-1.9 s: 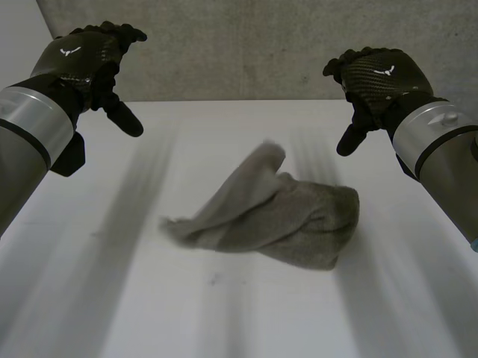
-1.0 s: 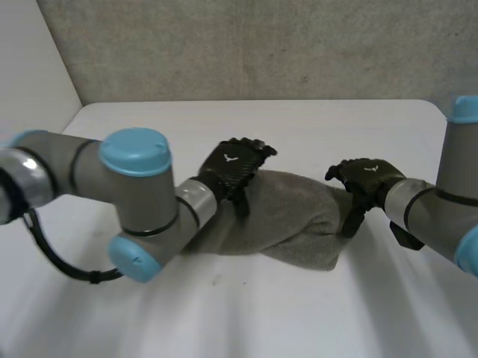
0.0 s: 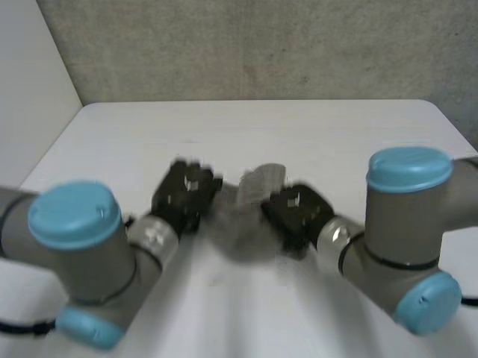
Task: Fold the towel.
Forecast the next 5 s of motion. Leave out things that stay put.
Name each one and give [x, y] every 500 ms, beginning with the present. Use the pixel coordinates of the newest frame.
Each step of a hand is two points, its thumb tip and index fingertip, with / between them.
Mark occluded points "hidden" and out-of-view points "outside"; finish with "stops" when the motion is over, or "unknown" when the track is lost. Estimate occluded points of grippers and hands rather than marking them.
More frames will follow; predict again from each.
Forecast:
grey towel: [233, 213] [238, 219] [243, 224] [230, 222] [218, 221] [216, 145] [254, 195] [269, 219] [270, 219] [264, 227] [263, 229]
left robot hand: [206, 214]/[218, 191] [220, 217]/[241, 180] [233, 220]/[264, 169] [220, 211]/[244, 170] [206, 202]/[224, 172] [173, 97]/[187, 75] [184, 202]/[197, 183] [203, 247]/[219, 226] [197, 210]/[217, 177] [174, 152]/[192, 125] [179, 202]/[207, 175]
right robot hand: [284, 237]/[266, 213] [310, 243]/[294, 211] [335, 248]/[321, 210] [305, 237]/[287, 200] [274, 225]/[253, 189] [294, 102]/[278, 78] [309, 214]/[294, 193] [322, 218]/[288, 163] [321, 221]/[295, 185] [337, 100]/[316, 63] [343, 188]/[317, 147]

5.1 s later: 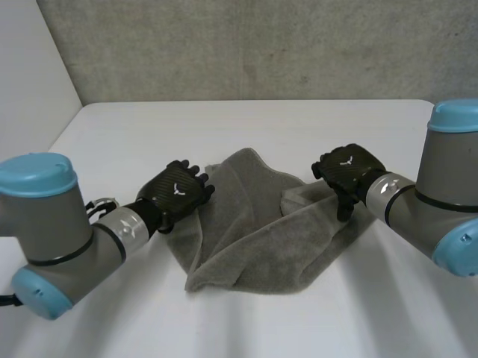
grey towel: [263, 229] [262, 229] [261, 227] [288, 183] [261, 190] [247, 97] [238, 155] [245, 207] [243, 189] stops
left robot hand: [181, 218]/[212, 190] [184, 209]/[203, 193] [170, 202]/[185, 186] [97, 112]/[110, 95] [74, 123]/[86, 107] [70, 39]/[80, 27] [109, 162]/[118, 150] [82, 230]/[95, 219] [104, 179]/[114, 163] [128, 170]/[142, 125] [122, 181]/[140, 117]
right robot hand: [343, 218]/[317, 176] [338, 233]/[315, 200] [334, 216]/[317, 198] [415, 112]/[399, 91] [442, 119]/[426, 104] outside [359, 167]/[345, 148] [404, 221]/[383, 201] [369, 170]/[354, 149] [364, 158]/[345, 116] [375, 209]/[358, 162]

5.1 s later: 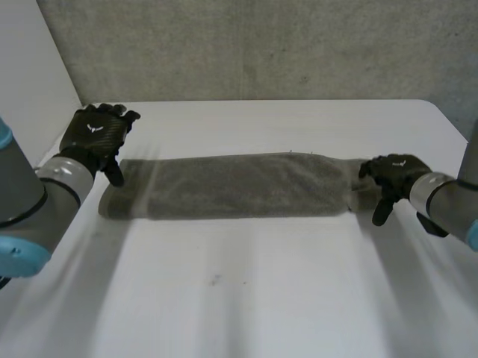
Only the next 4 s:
grey towel: [243, 187] [307, 195] [289, 197] [262, 199] [262, 201] [257, 202] [249, 206] [248, 210] [249, 210]
left robot hand: [119, 183]/[138, 116] [121, 200]/[138, 133] [122, 205]/[139, 136] [149, 197]/[169, 125] [201, 199]/[222, 134] [196, 207]/[213, 143] [166, 205]/[180, 136] [198, 196]/[209, 125] [217, 233]/[227, 172]
right robot hand: [378, 222]/[361, 175] [459, 186]/[449, 166] [317, 193]/[303, 174] [251, 207]/[223, 163] [310, 220]/[289, 180] [282, 233]/[266, 209] [223, 226]/[202, 197] [262, 203]/[235, 141] [288, 225]/[271, 173]

